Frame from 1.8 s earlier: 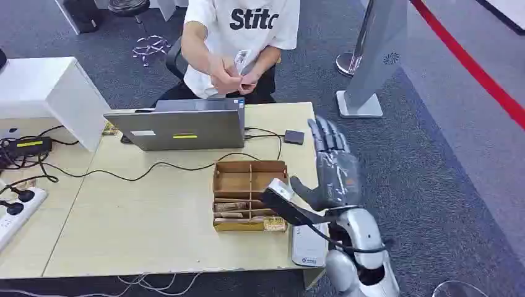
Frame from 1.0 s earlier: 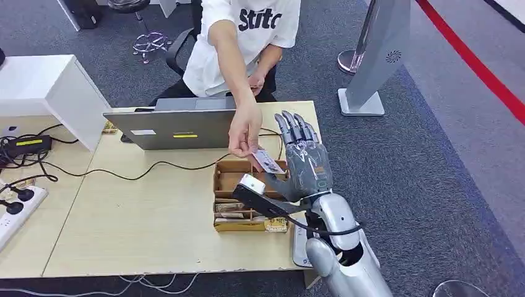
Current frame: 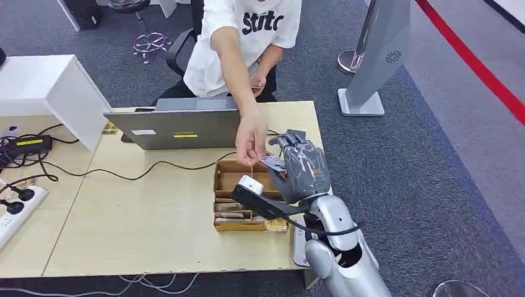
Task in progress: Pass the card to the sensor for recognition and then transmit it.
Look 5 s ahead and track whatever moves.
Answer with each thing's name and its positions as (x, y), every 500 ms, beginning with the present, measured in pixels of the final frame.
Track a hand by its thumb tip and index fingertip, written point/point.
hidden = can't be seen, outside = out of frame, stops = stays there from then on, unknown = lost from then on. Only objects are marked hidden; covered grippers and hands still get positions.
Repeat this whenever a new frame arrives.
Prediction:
white ID card: (274, 164) (290, 187) (307, 210) (320, 230) (322, 236) (323, 243) (323, 250) (321, 251) (321, 248) (315, 230) (267, 196)
robot hand: (270, 168)/(271, 142) (285, 190)/(287, 169) (301, 211)/(303, 196) (314, 229)/(316, 219) (315, 236)/(318, 225) (316, 243)/(321, 231) (317, 250)/(320, 238) (316, 250)/(319, 239) (316, 248)/(318, 236) (310, 229)/(312, 217) (262, 197)/(262, 184)
human hand on the left: (262, 156)/(254, 162) (227, 101)/(219, 104) (192, 47)/(184, 47) (159, 12)/(152, 11) (139, 56)/(134, 59) (120, 100)/(116, 106) (112, 118)/(109, 126) (113, 117)/(110, 126) (115, 117)/(111, 126) (116, 101)/(112, 107) (185, 89)/(175, 109)
human hand on the right: (251, 84)/(252, 94) (244, 87)/(242, 93) (236, 90)/(231, 92) (230, 92)/(223, 91) (228, 90)/(221, 90) (226, 88)/(219, 88) (227, 87)/(219, 88) (229, 86)/(223, 89) (229, 89)/(223, 91) (227, 92)/(223, 96) (221, 94)/(217, 98)

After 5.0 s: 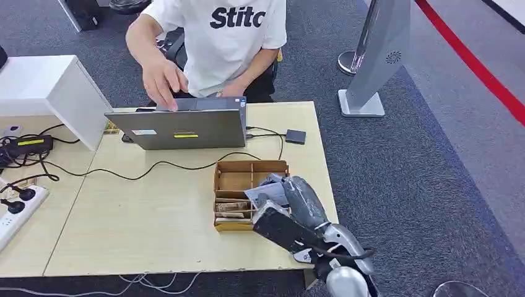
white ID card: (267, 196) hidden (242, 171) (221, 128) (202, 78) (199, 70) (199, 81) (196, 78) (197, 73) hidden hidden
robot hand: (262, 197)/(262, 184) (247, 171)/(253, 155) (245, 170)/(250, 153) (238, 183)/(241, 139) (233, 216)/(236, 147) (243, 245)/(242, 178) (259, 267)/(249, 213) (268, 256)/(257, 206) (274, 239)/(267, 191) (275, 236)/(270, 188) (276, 234)/(272, 200)
human hand on the left: (185, 89)/(175, 109) (247, 162)/(236, 172) (248, 156)/(234, 171) (216, 118)/(209, 132) (198, 78)/(193, 86) (200, 72)/(194, 79) (200, 79)/(197, 90) (200, 74)/(192, 86) (201, 67)/(191, 79) (199, 69)/(190, 84) (203, 75)/(196, 91)
human hand on the right: (221, 94)/(217, 98) (222, 92)/(221, 98) (227, 93)/(224, 99) (226, 93)/(224, 99) (213, 88)/(211, 95) (202, 84)/(199, 91) (196, 83)/(192, 90) (197, 79)/(193, 87) (198, 75)/(195, 83) (199, 77)/(196, 86) (202, 81)/(200, 93)

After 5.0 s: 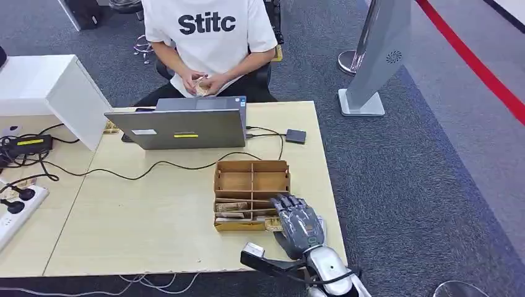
yellow-brown printed card: (276, 224) (274, 216) (292, 193) (303, 187) (297, 183) (280, 153) (271, 136) (269, 130) (251, 116) (221, 100) (203, 90)
robot hand: (276, 234)/(272, 200) (275, 221)/(271, 213) (295, 198)/(298, 186) (307, 191)/(312, 178) (301, 189)/(306, 174) (280, 165)/(284, 145) (269, 145)/(273, 127) (269, 148)/(273, 125) outside outside outside
human hand on the left: (203, 75)/(196, 91) (203, 75)/(199, 88) (199, 68)/(190, 84) (227, 75)/(219, 92) (267, 130)/(260, 147) (271, 142)/(275, 161) (262, 129)/(267, 143) (260, 123)/(259, 132) (242, 110)/(241, 117) (214, 94)/(211, 100) (197, 84)/(194, 89)
human hand on the right: (202, 81)/(200, 93) (200, 78)/(201, 89) (205, 82)/(207, 91) (223, 82)/(223, 90) (221, 85)/(221, 93) (219, 87)/(218, 95) outside outside outside outside (202, 84)/(205, 94)

